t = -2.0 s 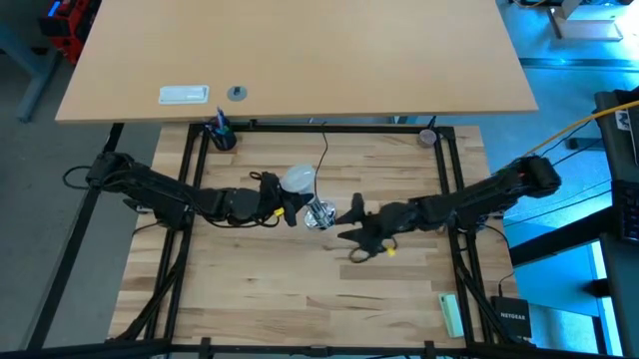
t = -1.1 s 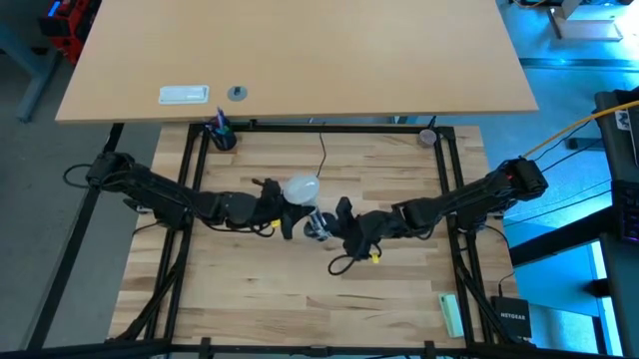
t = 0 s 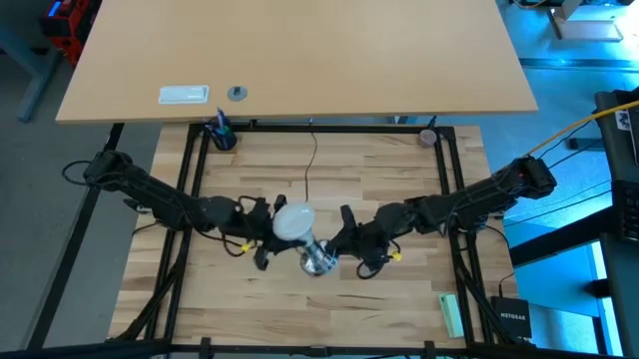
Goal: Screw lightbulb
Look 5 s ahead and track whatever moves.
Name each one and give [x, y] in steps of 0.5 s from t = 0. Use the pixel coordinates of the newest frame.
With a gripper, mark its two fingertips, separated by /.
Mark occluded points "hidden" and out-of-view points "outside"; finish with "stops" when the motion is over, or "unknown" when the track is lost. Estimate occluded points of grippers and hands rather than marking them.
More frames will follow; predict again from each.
white light bulb: [296, 223] [301, 187] [301, 181] [304, 192] [305, 191] [306, 185] stops
chrome lamp base with cord: [318, 257] [316, 222] [312, 212] [313, 228] stops
robot's left gripper: [313, 233]/[310, 243] [309, 196]/[313, 200] [305, 191]/[310, 196] [311, 204]/[314, 209] [312, 205]/[315, 210] [311, 200]/[314, 204] stops
robot's right gripper: [324, 245]/[322, 242] [322, 232]/[321, 228] [315, 238]/[311, 228] [342, 237]/[336, 223] [331, 230]/[328, 221] [326, 229]/[325, 226] [309, 238]/[308, 236] [326, 225]/[326, 224] [331, 229]/[331, 213] [324, 232]/[324, 219] [324, 228]/[324, 224]

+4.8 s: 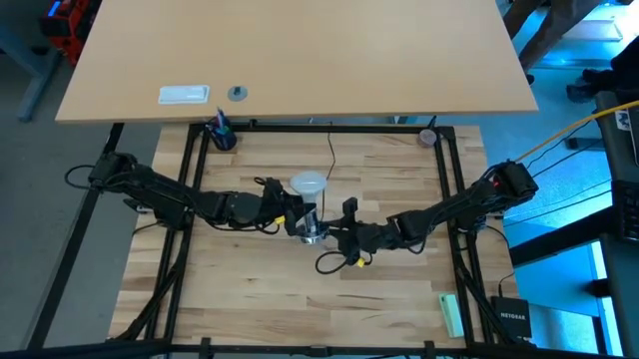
white light bulb: [309, 185] [307, 183] [306, 181] [308, 182] [311, 186] [318, 206] [316, 218] [310, 224] [309, 225] [312, 225] [314, 226]
chrome lamp base with cord: [310, 227] [308, 225] [305, 222] [299, 222] [298, 224] [300, 234] [305, 240] [307, 242] [309, 241] [312, 241] [315, 241]
robot's left gripper: [313, 200]/[316, 205] [310, 198]/[314, 202] [308, 196]/[313, 200] [307, 196]/[312, 200] [308, 198]/[312, 203] [310, 211]/[313, 218] [316, 221]/[321, 232] [308, 223]/[313, 237] [307, 221]/[312, 235] [306, 223]/[311, 240] [318, 225]/[324, 241]
robot's right gripper: [324, 229]/[324, 224] [322, 228]/[321, 224] [317, 231]/[316, 227] [303, 236]/[303, 231] [311, 235]/[310, 226] [339, 228]/[340, 216] [343, 231]/[345, 219] [343, 232]/[345, 220] [343, 233]/[344, 221] [342, 233]/[344, 221] [330, 242]/[331, 230]

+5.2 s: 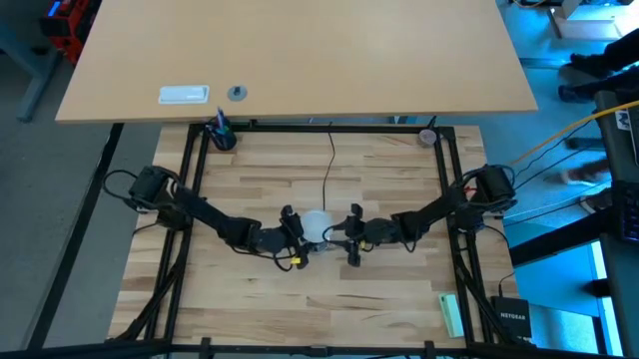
white light bulb: [316, 226] [316, 225] [317, 224] [315, 226] [313, 230] [311, 235] [312, 228] [313, 215] stops
chrome lamp base with cord: [316, 241] [317, 240] [317, 240] [319, 245] [319, 254] [319, 261] [319, 252] [318, 236] stops
robot's left gripper: [318, 223]/[324, 239] [318, 220]/[324, 234] [320, 221]/[325, 233] [323, 224]/[325, 233] [324, 234]/[323, 244] [323, 243]/[320, 253] [324, 239]/[322, 249] [321, 209]/[324, 218] [323, 218]/[324, 228] [324, 238]/[321, 249] [322, 211]/[324, 221]
robot's right gripper: [329, 241]/[330, 230] [321, 245]/[321, 234] [321, 244]/[322, 233] [331, 246]/[330, 235] [334, 243]/[333, 229] [323, 266]/[315, 248] [314, 257]/[310, 246] [312, 216]/[316, 206] [319, 243]/[318, 221] [322, 262]/[314, 247] [314, 223]/[316, 212]

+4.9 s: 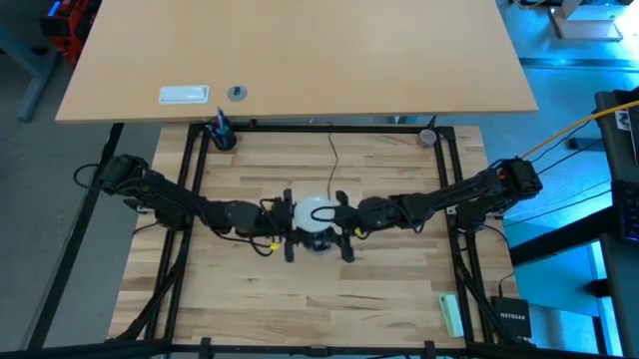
white light bulb: [315, 215] [310, 205] [306, 235] [310, 231] [313, 194] [316, 218] [318, 232] [320, 222] [322, 212] [323, 216] [324, 222]
chrome lamp base with cord: [319, 239] [318, 227] [323, 259] [321, 253] [323, 216] [329, 238] [332, 256] [335, 245] [338, 234] [339, 238] [336, 244]
robot's left gripper: [324, 219]/[325, 229] [320, 206]/[323, 215] [322, 239]/[319, 250] [323, 234]/[321, 245] [323, 199]/[328, 207] [328, 218]/[330, 229] [334, 235]/[331, 247] [331, 200]/[334, 209] [327, 190]/[332, 197] [339, 227]/[337, 239] [339, 234]/[336, 245]
robot's right gripper: [314, 237]/[313, 226] [313, 221]/[317, 205] [326, 259]/[317, 239] [316, 256]/[311, 245] [317, 207]/[322, 196] [331, 242]/[329, 216] [329, 267]/[320, 251] [325, 212]/[329, 200] [323, 211]/[328, 195] [338, 250]/[331, 228] [328, 256]/[323, 246]

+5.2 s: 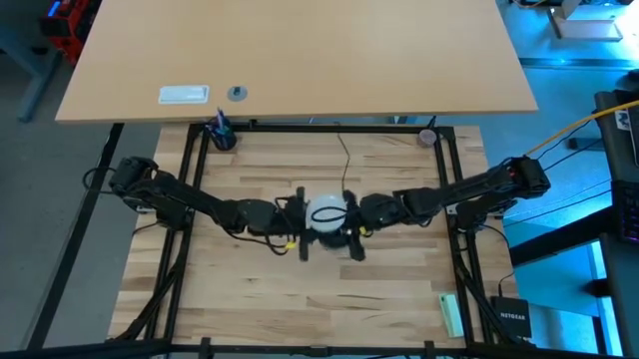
white light bulb: [326, 213] [323, 187] [323, 205] [324, 209] [321, 189] [322, 178] [324, 173] [337, 211] [332, 233] stops
chrome lamp base with cord: [334, 234] [332, 209] [337, 223] [338, 229] [337, 212] [330, 207] [323, 205] [321, 236] [332, 250] stops
robot's left gripper: [338, 217]/[339, 227] [333, 190]/[339, 197] [334, 205]/[337, 216] [338, 214]/[339, 225] [332, 191]/[337, 199] [329, 179]/[335, 185] [328, 174]/[335, 180] [337, 212]/[340, 221] [336, 233]/[339, 244] [328, 234]/[332, 247] [307, 240]/[311, 257]
robot's right gripper: [325, 239]/[323, 228] [327, 199]/[332, 189] [339, 234]/[337, 206] [333, 232]/[331, 218] [331, 201]/[336, 190] [328, 197]/[334, 186] [319, 247]/[321, 223] [345, 244]/[346, 228] [344, 245]/[346, 231] [344, 243]/[347, 229] [353, 253]/[353, 239]

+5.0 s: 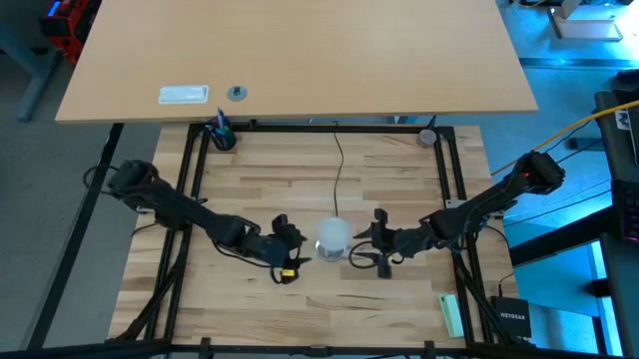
white light bulb: [333, 234] [333, 235] [333, 235] [334, 235] [337, 234] [337, 234] [338, 235] [338, 235] [338, 228] [343, 213] [334, 221]
chrome lamp base with cord: [330, 248] [330, 248] [330, 248] [331, 248] [335, 247] [335, 247] [336, 248] [336, 248] [337, 243] [339, 233] [334, 239]
robot's left gripper: [307, 240]/[311, 257] [309, 240]/[313, 257] [314, 242]/[319, 258] [318, 239]/[324, 255] [318, 237]/[325, 252] [320, 238]/[326, 253] [321, 238]/[326, 254] [322, 239]/[328, 254] [322, 237]/[329, 251] [320, 234]/[328, 248] [313, 234]/[320, 249]
robot's right gripper: [353, 253]/[353, 239] [357, 257]/[357, 240] [357, 248]/[358, 230] [357, 244]/[359, 227] [357, 245]/[359, 227] [355, 240]/[357, 223] [348, 247]/[345, 229] [335, 253]/[332, 237] [330, 236]/[331, 227] [338, 210]/[345, 204] [328, 226]/[333, 219]

